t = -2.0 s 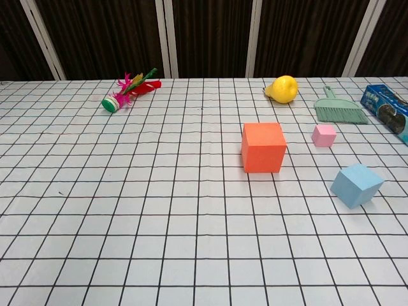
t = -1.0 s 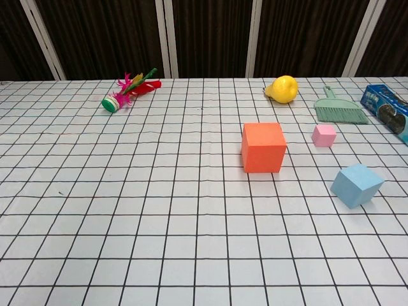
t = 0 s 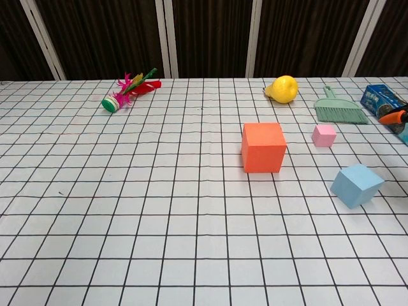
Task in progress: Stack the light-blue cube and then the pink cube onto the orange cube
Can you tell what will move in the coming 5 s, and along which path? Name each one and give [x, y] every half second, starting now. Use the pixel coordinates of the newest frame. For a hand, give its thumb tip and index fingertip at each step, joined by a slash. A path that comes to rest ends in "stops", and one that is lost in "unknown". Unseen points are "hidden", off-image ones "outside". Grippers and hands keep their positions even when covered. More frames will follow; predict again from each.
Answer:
light-blue cube: [357, 185] [357, 185] [357, 185] [357, 185] [357, 185] [358, 186] [358, 187] [352, 170] [323, 133] [284, 125] [251, 105]
robot hand with orange fingertips: [407, 175]/[379, 121] [404, 199]/[355, 143] [392, 204]/[346, 160] [386, 199]/[348, 163] [377, 198]/[344, 167] [371, 195]/[345, 171] [370, 194]/[346, 171] [364, 176]/[339, 154] [334, 138]/[313, 115] [291, 128]/[277, 107] [256, 108]/[246, 87]

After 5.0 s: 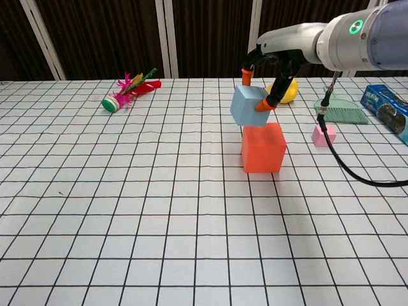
light-blue cube: [251, 105] [262, 111] [263, 116] [264, 115] [266, 117] [268, 119] [268, 120] [268, 119] [268, 122] stops
robot hand with orange fingertips: [256, 108]/[246, 87] [266, 113]/[257, 93] [268, 119]/[259, 98] [268, 118]/[260, 98] [269, 120]/[262, 100] [272, 122]/[265, 102] [272, 123]/[265, 103] [272, 122]/[265, 102] [273, 124]/[263, 103] [274, 126]/[261, 100] [302, 129]/[284, 98]

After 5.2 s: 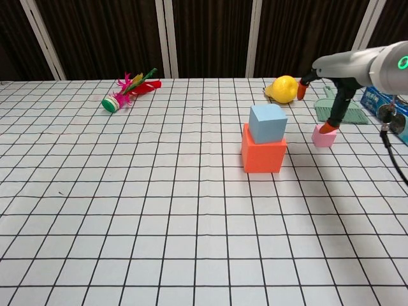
pink cube: [324, 136] [324, 136] [324, 136] [324, 135] [324, 134] [324, 134] [324, 134] [325, 134] [326, 125] [327, 110] [335, 66]
robot hand with orange fingertips: [320, 131]/[300, 99] [339, 133]/[318, 103] [335, 137]/[318, 113] [327, 135]/[316, 120] [325, 133]/[317, 122] [326, 134]/[318, 124] [325, 135]/[318, 126] [324, 136]/[317, 128] [325, 126]/[318, 118] [326, 111]/[319, 101] [334, 65]/[325, 55]

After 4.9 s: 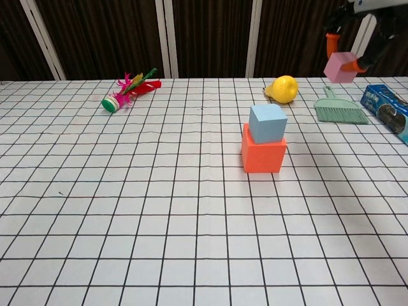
pink cube: [341, 68] [310, 57] [275, 85] [265, 101] [268, 97] [269, 98] [271, 100] stops
robot hand with orange fingertips: [341, 68]/[331, 57] [307, 56]/[298, 45] [271, 85]/[264, 74] [261, 101]/[255, 92] [263, 97]/[258, 87] [265, 97]/[259, 87] [267, 99]/[261, 91] stops

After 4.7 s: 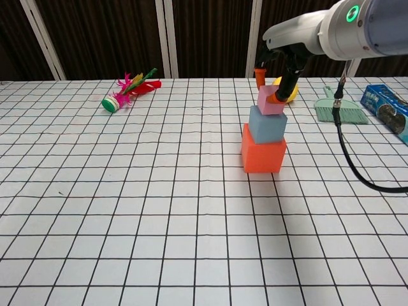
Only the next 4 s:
robot hand with orange fingertips: [267, 99]/[261, 89] [269, 100]/[261, 91] [268, 102]/[261, 91] [268, 104]/[260, 91] [272, 109]/[262, 91] [278, 111]/[261, 84] [331, 105]/[304, 55] outside outside

